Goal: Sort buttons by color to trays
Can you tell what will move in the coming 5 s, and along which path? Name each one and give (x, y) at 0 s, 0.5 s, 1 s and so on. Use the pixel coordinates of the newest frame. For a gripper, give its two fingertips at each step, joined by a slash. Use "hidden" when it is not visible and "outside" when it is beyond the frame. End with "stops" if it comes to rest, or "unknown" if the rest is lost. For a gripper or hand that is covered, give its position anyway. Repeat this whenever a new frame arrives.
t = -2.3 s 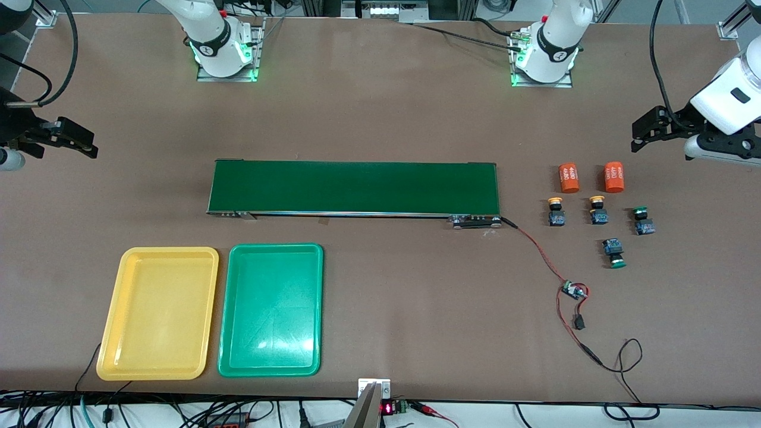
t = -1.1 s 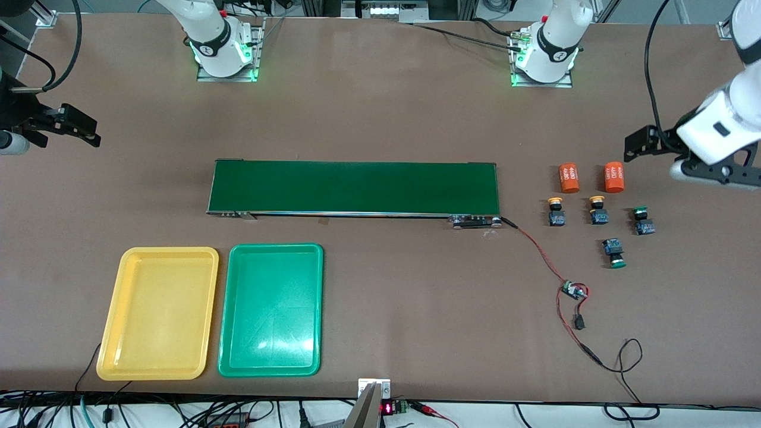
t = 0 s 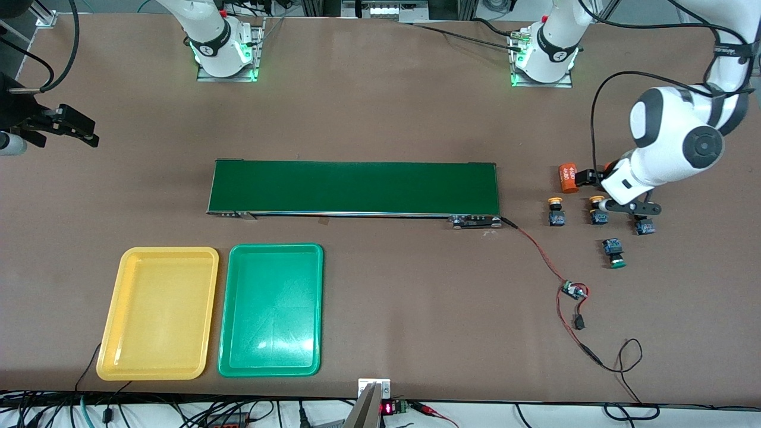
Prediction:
orange cylinder: (570, 177) (570, 177) (570, 177) (572, 177) (557, 164) hidden (465, 181) (462, 182) (455, 183) (447, 184) (440, 183)
robot's left gripper: (577, 184)/(609, 187) (561, 178)/(591, 181) (559, 177)/(579, 179) (562, 177)/(578, 179) (552, 160)/(569, 166) (494, 156)/(505, 171) (469, 170)/(473, 187) (464, 166)/(468, 192) (506, 161)/(522, 192) (541, 187)/(574, 202) (556, 201)/(590, 206)

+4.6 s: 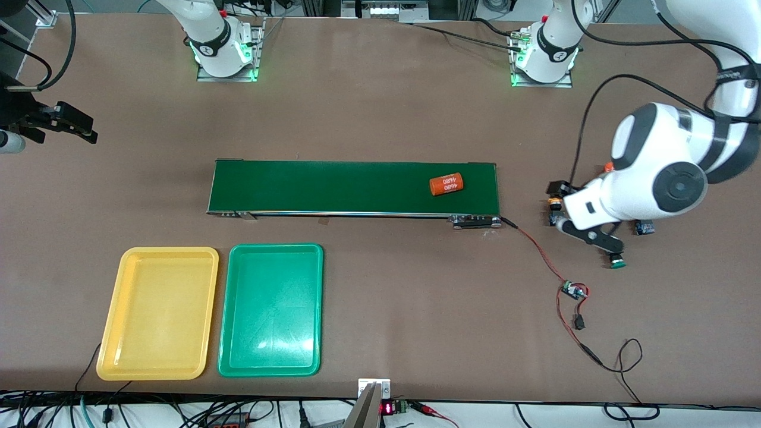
orange cylinder: (446, 184) (439, 182) (431, 181) (425, 182) (418, 182) (412, 182) (405, 182) (397, 182) (391, 182) (384, 182) (376, 182)
yellow push button: (555, 212) (555, 212) (555, 212) (552, 210) (550, 207) (541, 198) (512, 192) (483, 185) (464, 182) (458, 182) (450, 182)
robot's left gripper: (552, 193)/(587, 207) (553, 205)/(586, 209) (544, 220)/(574, 222) (539, 215)/(561, 216) (544, 216)/(557, 217) (524, 202)/(538, 204) (471, 190)/(485, 192) (463, 186)/(479, 189) (477, 198)/(511, 201) (559, 212)/(596, 216) (581, 211)/(615, 214)

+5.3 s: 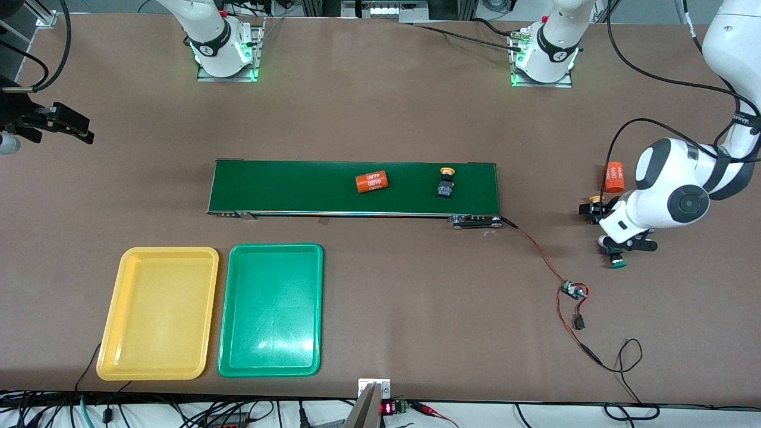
orange cylinder: (371, 182) (364, 181) (357, 181) (349, 181) (342, 181) (334, 181) (327, 182) (320, 182) (312, 182) (306, 182) (298, 182)
yellow push button: (446, 182) (438, 182) (431, 182) (424, 182) (417, 182) (409, 182) (402, 182) (395, 182) (387, 182) (380, 182) (371, 182)
yellow push button: (598, 210) (596, 210) (593, 210) (562, 201) hidden hidden hidden hidden (448, 183) (442, 183) (432, 183)
robot's left gripper: (584, 211)/(616, 214) (577, 210)/(607, 213) (583, 212)/(597, 213) (573, 204)/(588, 208) (505, 188)/(520, 191) (458, 183)/(472, 185) (453, 184)/(483, 188) (504, 207)/(540, 210) (585, 233)/(620, 230) (597, 248)/(630, 246) (592, 247)/(620, 246)
robot's right gripper: (42, 139)/(90, 140) (42, 139)/(89, 141) (41, 142)/(87, 144) (39, 145)/(86, 147) (36, 146)/(82, 148) (38, 146)/(83, 149) (38, 146)/(83, 149) (38, 146)/(84, 149) (38, 147)/(84, 149) (35, 160)/(80, 162) (31, 158)/(77, 160)

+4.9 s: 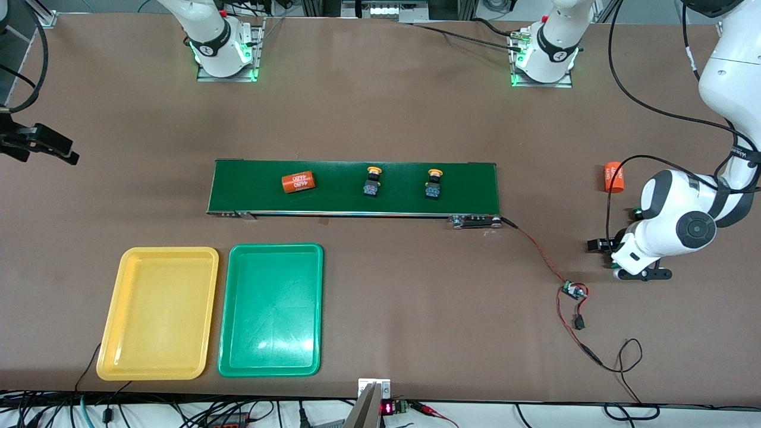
orange cylinder: (298, 182) (291, 182) (284, 182) (276, 182) (269, 182) (263, 181) (256, 181) (249, 181) (242, 181) (235, 180) (228, 180)
yellow push button: (372, 182) (365, 182) (358, 182) (351, 182) (344, 182) hidden hidden hidden hidden (239, 250) (196, 279)
yellow push button: (433, 183) (427, 183) (419, 183) (412, 183) (405, 183) (398, 183) (391, 183) (384, 183) (377, 183) (370, 183) (363, 183)
green push button: (614, 253) (609, 250) hidden hidden hidden hidden (458, 184) (453, 184) (447, 184) (440, 184) (432, 184)
robot's left gripper: (592, 247)/(622, 246) (596, 239)/(610, 240) (556, 207)/(570, 211) (517, 192)/(525, 205) (492, 180)/(494, 194) (476, 174)/(477, 189) (486, 162)/(493, 194) (531, 178)/(559, 202) (580, 192)/(618, 205) (614, 210)/(653, 212) (641, 229)/(678, 230)
robot's right gripper: (29, 158)/(75, 161) (57, 163)/(102, 164) (159, 180)/(198, 181) (245, 178)/(282, 182) (291, 174)/(327, 175) (306, 181)/(340, 181) (312, 186)/(341, 187) (318, 189)/(332, 190) (288, 220)/(302, 223) (208, 265)/(223, 267) (175, 289)/(191, 287)

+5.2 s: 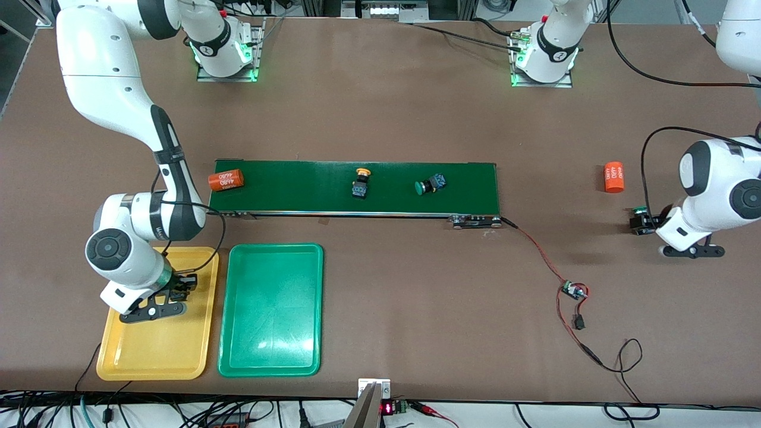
orange cylinder: (226, 180) (219, 179) (212, 178) (186, 191) (180, 195) (180, 190) (181, 187) hidden hidden hidden (181, 187)
yellow push button: (360, 183) (353, 183) (346, 183) (338, 183) hidden hidden (305, 191) (264, 211) (224, 231) (190, 257) (157, 282)
green push button: (429, 184) (423, 184) (416, 184) (408, 184) (401, 184) (394, 184) (387, 184) (380, 184) (373, 184) (366, 184) (359, 184)
green push button: (642, 220) (642, 220) (642, 220) (604, 215) (527, 200) (483, 189) (461, 183) (454, 184) (447, 184) (440, 184) (433, 184)
robot's left gripper: (634, 226)/(669, 225) (632, 224)/(664, 223) (634, 224)/(648, 223) (600, 219)/(615, 220) (527, 207)/(541, 208) (473, 184)/(488, 185) (454, 184)/(468, 185) (450, 186)/(477, 187) (505, 188)/(539, 188) (591, 186)/(624, 187) (604, 176)/(636, 182)
robot's right gripper: (169, 294)/(185, 291) (162, 288)/(197, 284) (194, 242)/(231, 240) (278, 190)/(314, 194) (306, 177)/(340, 181) (310, 185)/(340, 191) (305, 196)/(318, 199) (299, 208)/(313, 212) (203, 250)/(218, 253) (159, 293)/(175, 294) (138, 300)/(153, 300)

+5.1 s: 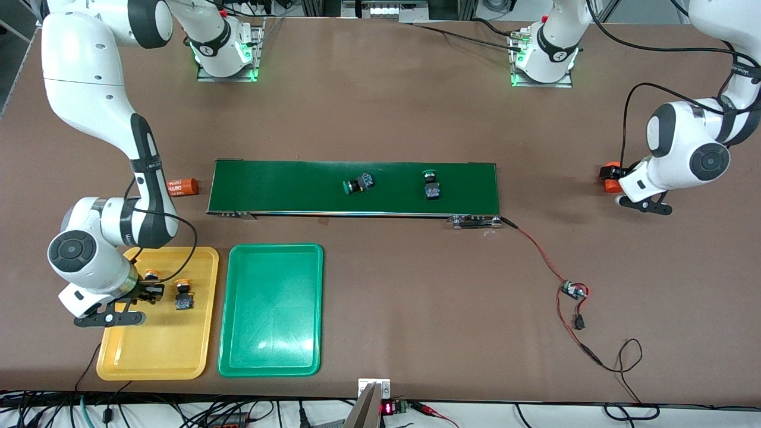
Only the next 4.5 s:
orange cylinder: (614, 177) (614, 177) (613, 178) (598, 181) (543, 175) (488, 169) (462, 175) (450, 181) (444, 186) (438, 187)
green push button: (358, 184) (351, 184) (343, 184) (336, 184) (330, 184) (324, 184) hidden hidden hidden (291, 204)
green push button: (432, 184) (425, 184) (417, 184) (410, 184) (403, 184) (396, 184) (390, 184) (382, 184) (375, 184) (369, 184)
robot's left gripper: (604, 177)/(635, 183) (603, 175)/(631, 184) (605, 173)/(621, 178) (598, 177)/(613, 185) (551, 177)/(562, 191) (487, 160)/(492, 176) (463, 170)/(467, 185) (459, 166)/(464, 189) (487, 164)/(500, 193) (534, 168)/(568, 188)
robot's right gripper: (135, 301)/(151, 300) (125, 306)/(152, 306) (142, 270)/(180, 268) (218, 229)/(255, 229) (264, 194)/(300, 201) (284, 177)/(311, 199) (303, 170)/(325, 194) (303, 170)/(319, 188) (302, 176)/(312, 187) (273, 200)/(286, 209)

